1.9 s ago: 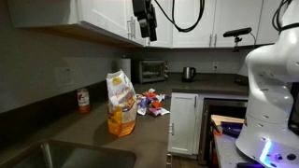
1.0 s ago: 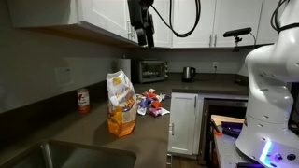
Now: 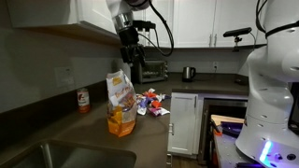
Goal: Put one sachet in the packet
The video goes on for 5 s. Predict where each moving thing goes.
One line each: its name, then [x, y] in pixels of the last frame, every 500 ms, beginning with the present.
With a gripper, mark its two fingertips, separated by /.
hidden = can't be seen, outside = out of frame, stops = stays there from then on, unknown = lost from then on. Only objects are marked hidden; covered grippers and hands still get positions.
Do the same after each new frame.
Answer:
purple and white sachet: [145, 101] [145, 101] [145, 101] [145, 101] [145, 101] [145, 101] [145, 101] [145, 100] [146, 98] [150, 89] [154, 74]
gripper: [144, 67]/[135, 72] [149, 72]/[139, 75] [154, 78]/[145, 80] [150, 78]/[141, 80] [146, 82]/[138, 86] [150, 92]/[142, 97] [148, 96]/[140, 102] [144, 98]/[139, 103] [145, 98]/[143, 100] [151, 87]/[150, 88] [155, 70]/[154, 71]

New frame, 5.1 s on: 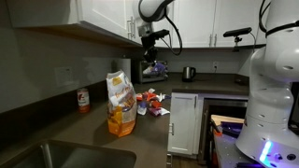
purple and white sachet: [155, 70] [149, 61] [140, 57] [128, 58] [117, 62] [111, 59] [109, 59] [111, 63] [115, 67] [117, 69] hidden
gripper: [155, 67]/[154, 67] [149, 59]/[149, 59] [140, 56]/[140, 56] [129, 55]/[128, 55] [118, 60]/[117, 60] [111, 57]/[111, 57] [110, 57]/[110, 57] [111, 60]/[110, 60] [116, 64]/[116, 64] [120, 68]/[120, 68] [123, 68]/[123, 68]

